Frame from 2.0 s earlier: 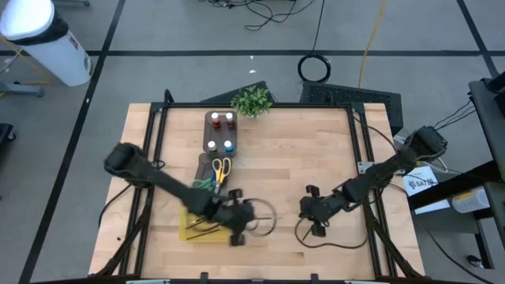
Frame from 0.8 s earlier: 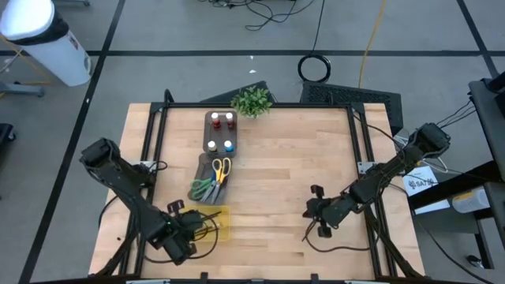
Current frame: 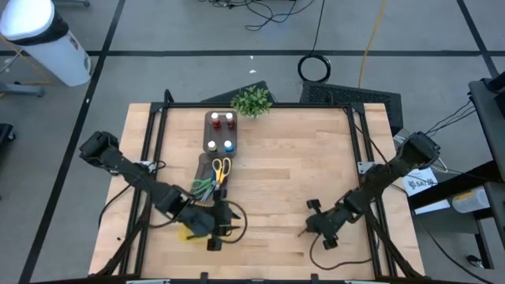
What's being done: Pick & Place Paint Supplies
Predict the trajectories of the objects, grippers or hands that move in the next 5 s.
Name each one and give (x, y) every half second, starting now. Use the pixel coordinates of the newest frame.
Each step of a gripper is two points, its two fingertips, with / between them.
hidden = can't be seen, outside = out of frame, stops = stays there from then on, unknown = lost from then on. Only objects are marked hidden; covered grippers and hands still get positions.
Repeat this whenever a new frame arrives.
thin paintbrush: (312, 225) (312, 211) (320, 205) (322, 204) (323, 204) (323, 204) (322, 204) (322, 203) (321, 203) (316, 208) (303, 215)
robot's left gripper: (241, 219)/(240, 228) (245, 207)/(245, 215) (246, 206)/(246, 214) (246, 205)/(246, 213) (246, 205)/(246, 213) (246, 205)/(246, 213) (246, 205)/(246, 213) (246, 204)/(246, 213) (246, 204)/(246, 213) (259, 205)/(259, 213) (278, 218)/(277, 225)
robot's right gripper: (307, 229)/(307, 229) (302, 218)/(302, 218) (329, 222)/(329, 222) (344, 204)/(344, 204) (342, 209)/(342, 209) (342, 210)/(342, 210) (342, 209)/(342, 209) (340, 208)/(340, 208) (341, 207)/(341, 207) (338, 210)/(338, 210) (330, 211)/(330, 211)

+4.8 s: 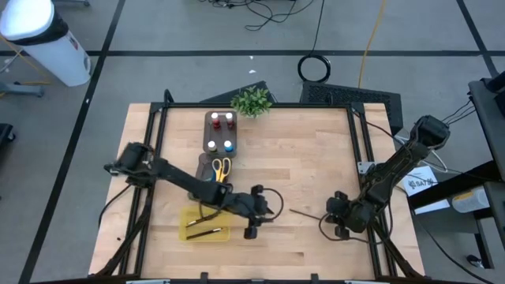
thin paintbrush: (309, 215) (295, 215) (289, 212) (283, 209) (279, 207) (277, 210) (271, 216) (264, 214) (238, 217) (212, 221) (205, 224)
robot's left gripper: (274, 214)/(273, 221) (281, 205)/(281, 216) (277, 208)/(276, 219) (271, 213)/(270, 213) (270, 213)/(270, 213) (273, 214)/(273, 214) (272, 215)/(272, 215) (263, 213)/(263, 213) (217, 222)/(217, 222) (199, 223)/(199, 223) (199, 225)/(200, 230)
robot's right gripper: (332, 212)/(332, 212) (324, 210)/(324, 210) (314, 211)/(314, 211) (308, 205)/(308, 205) (301, 202)/(301, 201) (296, 212)/(296, 210) stops

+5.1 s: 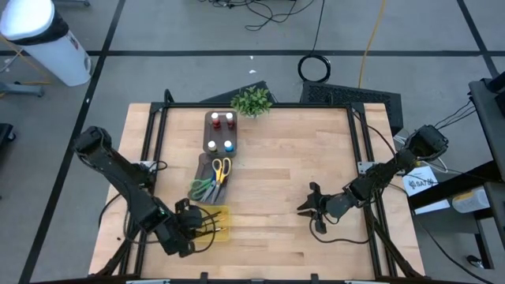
robot's left gripper: (201, 227)/(202, 233) (201, 241)/(197, 248) (194, 214)/(189, 219) (192, 181)/(189, 187) (197, 175)/(195, 180) (198, 171)/(196, 177) stops
robot's right gripper: (296, 214)/(296, 211) (297, 214)/(296, 211) (298, 213)/(297, 210) (307, 204)/(306, 201) (318, 198)/(317, 194) (325, 197)/(323, 194) stops

